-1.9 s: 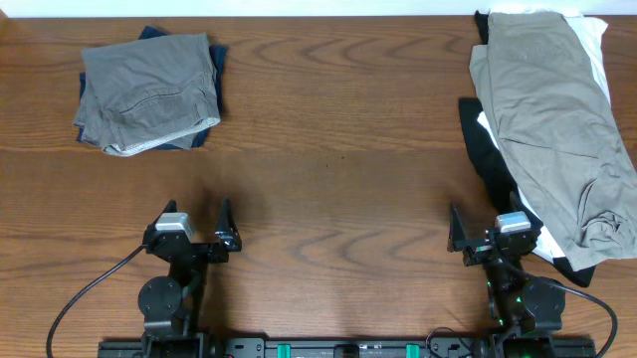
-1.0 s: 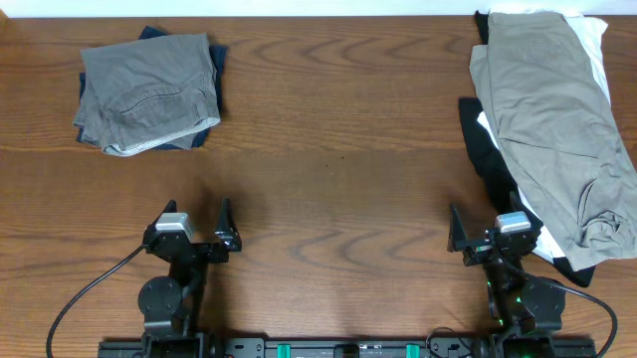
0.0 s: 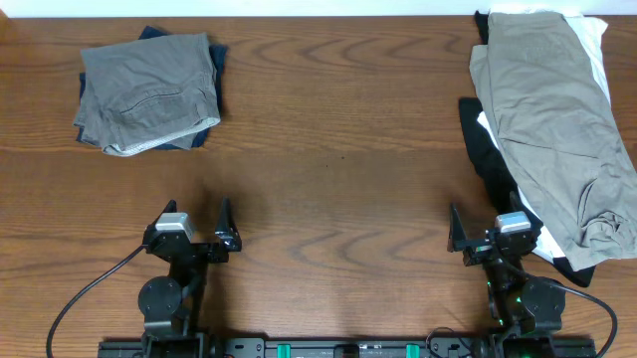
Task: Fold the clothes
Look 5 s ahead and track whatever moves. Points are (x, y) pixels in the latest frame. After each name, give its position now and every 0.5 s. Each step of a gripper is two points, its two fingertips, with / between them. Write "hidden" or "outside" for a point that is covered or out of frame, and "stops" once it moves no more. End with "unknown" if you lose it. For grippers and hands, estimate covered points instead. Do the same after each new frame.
robot's left gripper: (177, 202)/(227, 200) (177, 202)/(227, 200) (177, 202)/(227, 200) (177, 202)/(227, 200) (177, 201)/(227, 200) (177, 202)/(227, 200) (172, 195)/(224, 191) (168, 143)/(220, 134) (190, 145)/(235, 136) (198, 144)/(242, 135) (214, 142)/(259, 137)
robot's right gripper: (452, 204)/(507, 194) (452, 204)/(507, 194) (452, 204)/(507, 194) (456, 203)/(512, 194) (465, 198)/(523, 193) (468, 196)/(526, 191) (482, 181)/(547, 177) (470, 121)/(531, 112) (440, 90)/(486, 79) (482, 64)/(523, 63) (493, 81)/(521, 84)

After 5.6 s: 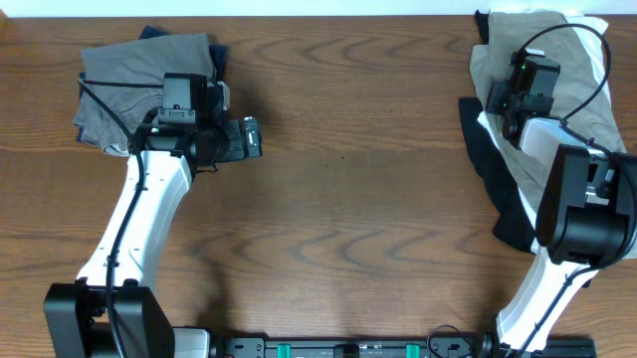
khaki shorts: (553, 134) (531, 139) (507, 144) (426, 167) (407, 169) (399, 169) (392, 169) (386, 169) (386, 169) (384, 167) (367, 153)
robot's left gripper: (215, 143)/(260, 137) (214, 139)/(259, 134) (170, 123)/(217, 111) (141, 132)/(187, 114) (142, 130)/(188, 113) (219, 121)/(261, 116) (237, 122)/(278, 122) (244, 120)/(280, 121) (261, 118)/(293, 122) (276, 118)/(278, 118) (265, 40)/(266, 40)
robot's right gripper: (507, 86)/(509, 86) (503, 79)/(503, 79) (410, 58)/(410, 58) (309, 105)/(309, 105) (287, 136)/(324, 113) (380, 94)/(424, 84) (387, 97)/(428, 88) (393, 98)/(433, 90) (399, 100)/(439, 93) stops

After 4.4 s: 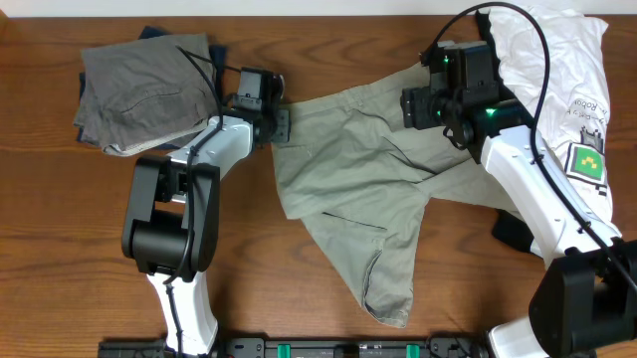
khaki shorts: (386, 169) (370, 155) (347, 136) (347, 136) (347, 136) (347, 136) (347, 136) (347, 137) (346, 137) (346, 143) (346, 146)
robot's left gripper: (274, 120)/(279, 121) (268, 55)/(269, 55) (233, 33)/(275, 37) (224, 96)/(267, 97) (224, 100)/(267, 99) (224, 101)/(267, 100) (224, 101)/(267, 100) (224, 101)/(267, 100) (200, 108)/(243, 102) (200, 107)/(243, 101) (221, 151)/(254, 148)
robot's right gripper: (403, 101)/(439, 94) (404, 101)/(440, 95) (403, 100)/(442, 94) (439, 122)/(476, 122) (467, 149)/(501, 147) (458, 156)/(487, 159) (457, 147)/(484, 150) (469, 149)/(469, 149) (442, 167)/(442, 167) (375, 239)/(406, 228) (391, 182)/(432, 176)

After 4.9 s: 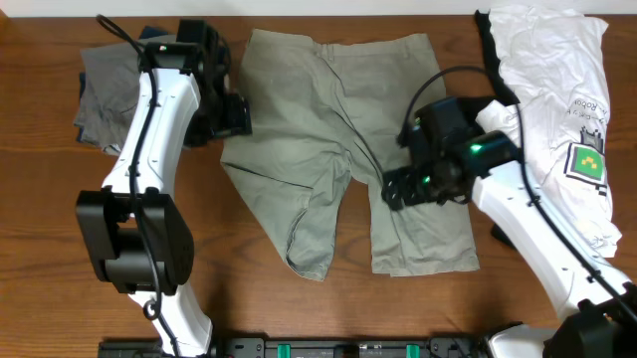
robot's left gripper: (212, 140)/(247, 135) (264, 176)/(307, 182) (277, 175)/(315, 192) (282, 186)/(307, 200) (285, 192)/(300, 200) (289, 183)/(308, 182) (292, 191)/(312, 189) (297, 192)/(317, 192) (307, 195)/(312, 196) (287, 189)/(288, 189) (248, 164)/(258, 162)
robot's right gripper: (385, 194)/(425, 186) (408, 166)/(451, 163) (408, 165)/(452, 162) (408, 163)/(451, 160) (407, 161)/(451, 157) (407, 160)/(451, 156) (407, 160)/(451, 156) (407, 160)/(451, 156) (406, 160)/(449, 156) (405, 158)/(449, 154) (405, 154)/(448, 150)

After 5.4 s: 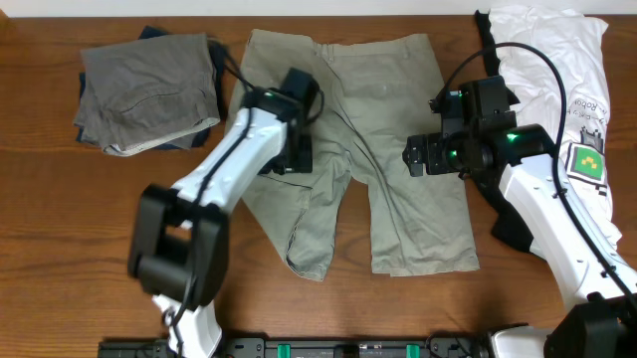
khaki shorts: (346, 146) (346, 146) (346, 146) (346, 146) (346, 146) (346, 146) (346, 146) (344, 155) (338, 168) (335, 173) (335, 173)
robot's left gripper: (273, 167)/(300, 168) (293, 174)/(318, 178) (298, 182)/(324, 184) (300, 191)/(316, 192) (301, 191)/(315, 192) (306, 196)/(307, 196) (276, 190)/(277, 190) (221, 215)/(223, 215) (174, 264)/(218, 251) (180, 209)/(226, 188) (199, 166)/(246, 151)
robot's right gripper: (405, 156)/(448, 151) (405, 155)/(448, 151) (404, 156)/(448, 152) (404, 157)/(448, 152) (403, 157)/(446, 152) (402, 156)/(446, 152) (402, 152)/(445, 147) (401, 146)/(444, 140) (401, 146)/(445, 140) (460, 132)/(506, 140) (482, 140)/(522, 154)

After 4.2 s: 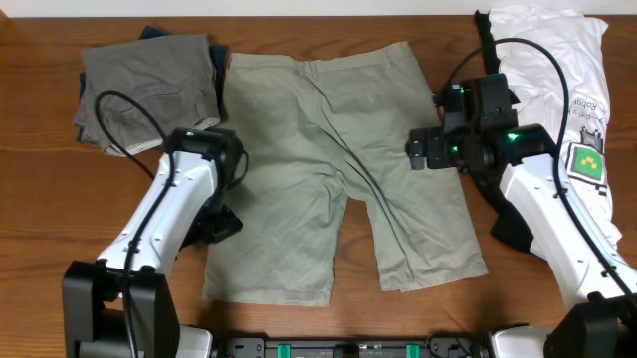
khaki shorts: (335, 173) (335, 173) (335, 173) (335, 173) (335, 173) (335, 173) (336, 173) (337, 172) (360, 151) stops
white printed T-shirt: (557, 129) (560, 126) (562, 123) (567, 120) (577, 117) (581, 120) stops
black garment: (520, 161) (522, 158) (525, 154) (532, 153) (544, 154) (548, 155) stops
robot's left gripper: (167, 260)/(214, 241) (195, 180)/(241, 162) (200, 165)/(247, 151) (200, 163)/(247, 149) (201, 156)/(248, 144) (201, 155)/(248, 144) (200, 158)/(248, 148) (200, 158)/(248, 148) (203, 153)/(250, 143) (223, 123)/(267, 116) (225, 70)/(265, 65)
robot's right gripper: (411, 147)/(456, 143) (474, 137)/(518, 149) (482, 140)/(521, 154) (521, 124)/(559, 143) (517, 131)/(557, 153) (448, 105)/(489, 110) (428, 113)/(452, 113) (423, 120)/(423, 120) (450, 54)/(455, 54) (435, 44)/(476, 39) (406, 62)/(447, 56)

